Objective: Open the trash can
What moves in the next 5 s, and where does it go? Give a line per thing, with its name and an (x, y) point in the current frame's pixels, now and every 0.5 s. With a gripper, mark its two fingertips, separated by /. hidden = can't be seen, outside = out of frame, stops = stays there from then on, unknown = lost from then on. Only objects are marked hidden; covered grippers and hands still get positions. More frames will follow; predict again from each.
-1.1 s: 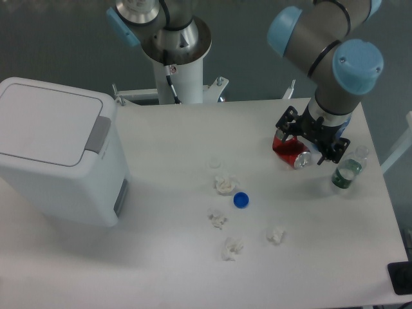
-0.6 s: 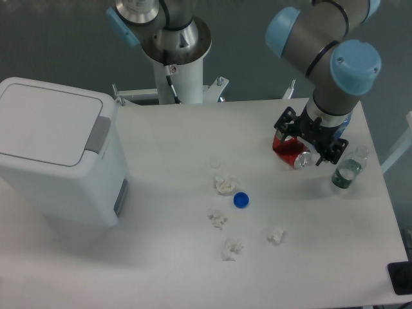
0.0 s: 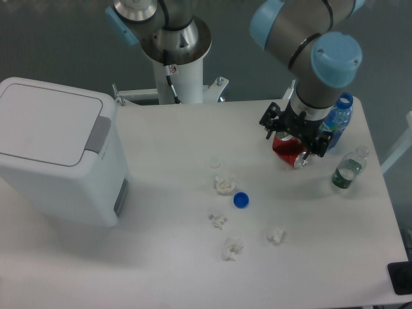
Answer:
gripper: (307, 155)/(274, 136) (296, 150)/(260, 133) (265, 149)/(252, 144) (212, 153)/(212, 153) (174, 158)/(174, 158) (155, 146)/(155, 146) (156, 139)/(156, 139) (137, 139)/(137, 139) (115, 136)/(115, 136) (101, 137)/(101, 137) (99, 136)/(99, 136)

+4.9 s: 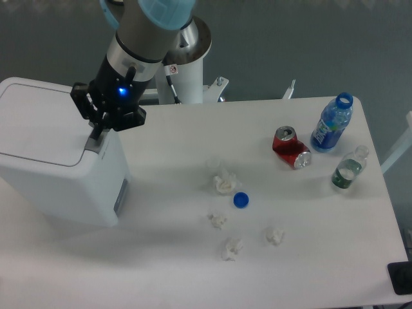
white trash can lid: (46, 124) (46, 124) (46, 124) (46, 124) (46, 124) (46, 124) (41, 121) (26, 113) (11, 104) (3, 100) (3, 100)
gripper: (99, 136)/(99, 136) (101, 136)/(101, 136) (101, 137)/(101, 137) (101, 138)/(101, 138) (102, 139)/(102, 139) (102, 139)/(102, 139) (103, 138)/(103, 138) (102, 136)/(102, 136) (108, 137)/(108, 137) (192, 143)/(174, 140) (272, 157)/(231, 153)

